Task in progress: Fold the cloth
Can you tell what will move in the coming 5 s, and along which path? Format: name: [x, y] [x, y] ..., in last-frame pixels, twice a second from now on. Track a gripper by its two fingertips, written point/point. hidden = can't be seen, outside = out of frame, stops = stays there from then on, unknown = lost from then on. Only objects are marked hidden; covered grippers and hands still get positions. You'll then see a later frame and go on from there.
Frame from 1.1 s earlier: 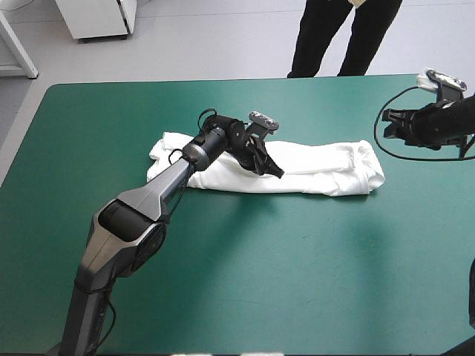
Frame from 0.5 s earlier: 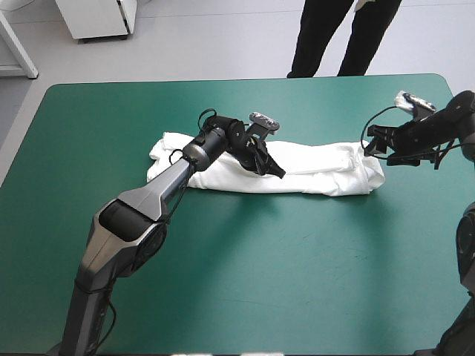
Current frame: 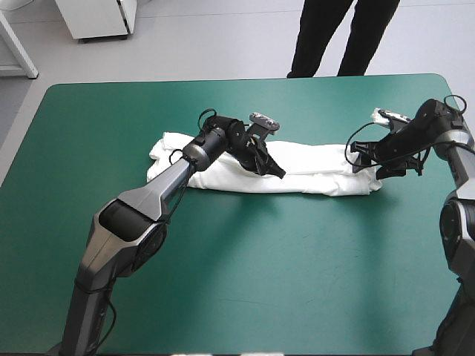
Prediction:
white cloth: [266, 166] [257, 166] [252, 164] [251, 159] [250, 156] [242, 156] [226, 158] [216, 161] [212, 165] stops
left gripper: [285, 173]/[282, 178] [285, 173]/[282, 178] [284, 173]/[280, 178] [280, 173]/[277, 179] [264, 179]/[260, 185] [205, 201]/[201, 209] [150, 197]/[148, 207] [153, 198]/[151, 209] stops
right gripper: [354, 172]/[377, 178] [342, 177]/[353, 181] [332, 165]/[335, 168] [324, 143]/[326, 147] [317, 128]/[319, 132] [290, 127]/[292, 131] [236, 132]/[238, 135] [200, 141]/[202, 144] [185, 148]/[192, 151] [207, 145]/[225, 144] [243, 158]/[263, 156]

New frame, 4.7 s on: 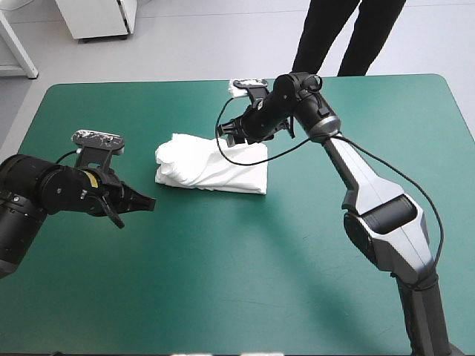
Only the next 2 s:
white cloth: [212, 165] [212, 165] [212, 165] [220, 165] [328, 160]
right gripper: [229, 145]/[249, 142] [255, 169]/[276, 167] [251, 177]/[270, 177] [266, 177]/[269, 178] [376, 170]/[380, 170]

